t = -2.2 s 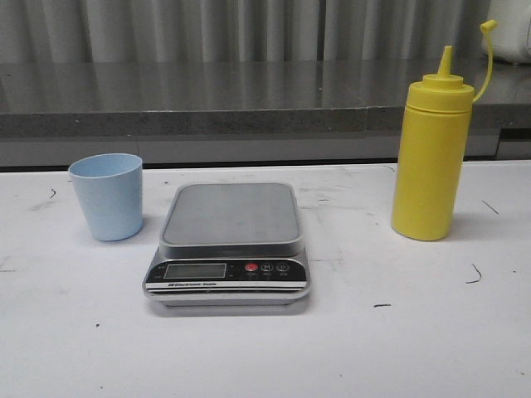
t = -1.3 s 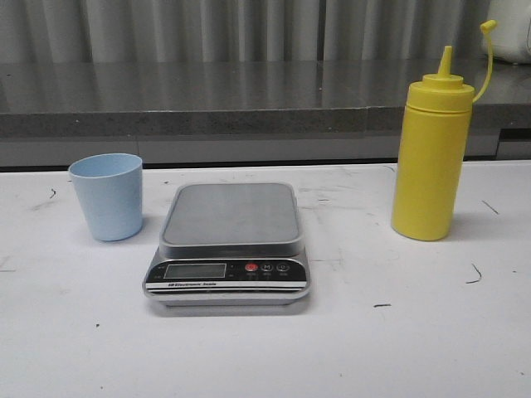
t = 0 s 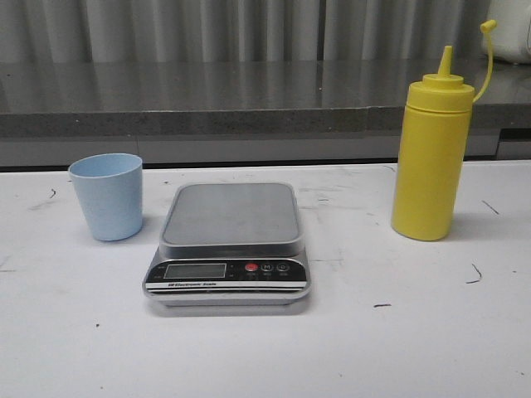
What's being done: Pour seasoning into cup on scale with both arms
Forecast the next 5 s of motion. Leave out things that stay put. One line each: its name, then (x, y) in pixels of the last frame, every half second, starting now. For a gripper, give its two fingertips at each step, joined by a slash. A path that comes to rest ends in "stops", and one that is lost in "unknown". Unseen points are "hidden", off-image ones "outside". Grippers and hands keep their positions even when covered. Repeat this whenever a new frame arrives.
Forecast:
robot's left gripper: outside outside outside outside outside outside outside outside outside outside (8, 106)/(57, 109)

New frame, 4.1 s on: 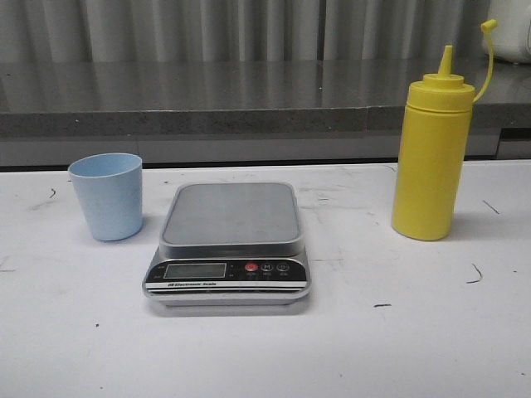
light blue cup: (108, 197) (108, 197) (108, 197) (108, 196) (139, 166) (170, 135) (202, 105) (219, 146) (221, 163) stops
robot's left gripper: outside outside (14, 115)/(62, 118) (51, 167)/(93, 169) (72, 183)/(89, 183) (81, 156)/(83, 156) (176, 87)/(178, 87) (199, 141)/(200, 141) (200, 151)/(202, 151) (188, 155)/(216, 156) (154, 27)/(191, 27)

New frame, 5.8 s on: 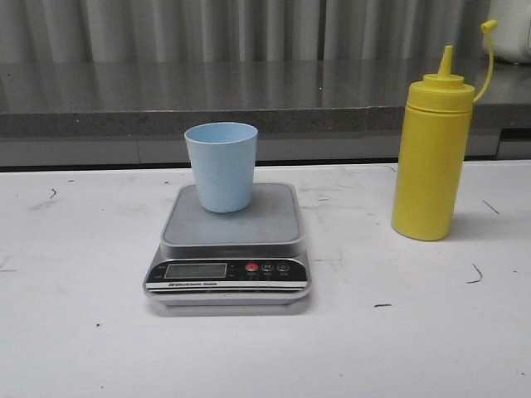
yellow squeeze bottle: (432, 154) (432, 154) (432, 154) (432, 154) (432, 154) (432, 154) (432, 154) (432, 154) (432, 154) (431, 153) (413, 130)
robot's right gripper: outside outside outside outside (514, 116)/outside (468, 194)/(528, 183) (447, 178)/(505, 169) (427, 180)/(482, 171) (394, 169)/(444, 166) (387, 168)/(429, 166) (385, 145)/(425, 125)

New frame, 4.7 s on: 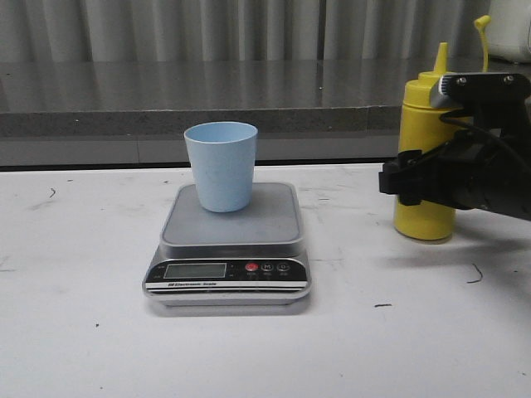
yellow squeeze bottle: (430, 152) (398, 114) (329, 67) (309, 34) (302, 27) (319, 37) (331, 43) (353, 47) (453, 13) (461, 43) (465, 46)
robot's right gripper: (383, 168)/(425, 164) (369, 146)/(400, 114) (320, 102)/(335, 61) (306, 68)/(308, 21) (302, 52)/(297, 4) (329, 56)/(316, 11) (327, 55)/(314, 11) (347, 77)/(357, 34) (427, 24)/outside (432, 66)/(466, 34) (423, 70)/(456, 39)

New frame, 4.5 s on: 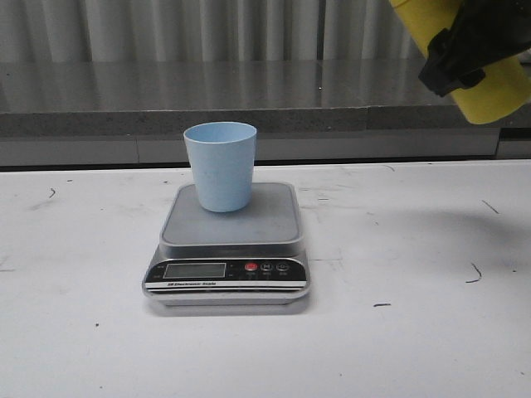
yellow squeeze bottle: (460, 43) (465, 46) (469, 49) (470, 52) (455, 49) (450, 46) (456, 55) (465, 70) (473, 85) (464, 118) (451, 144)
robot's right gripper: (432, 68)/(466, 36) (423, 71)/(456, 40) (446, 68)/(478, 39) (438, 76)/(471, 49) (425, 76)/(451, 45) (419, 72)/(446, 41) (420, 91)/(449, 68) (474, 118)/(520, 109) (454, 93)/(501, 89) (412, 133)/(453, 130) (404, 164)/(443, 158)

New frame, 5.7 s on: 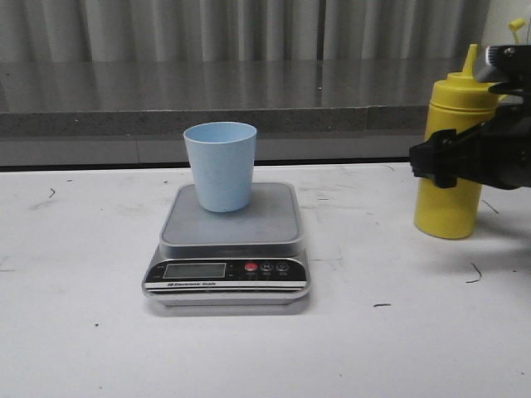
robot's right gripper: (413, 153)/(459, 147) (503, 159)/outside outside outside stops

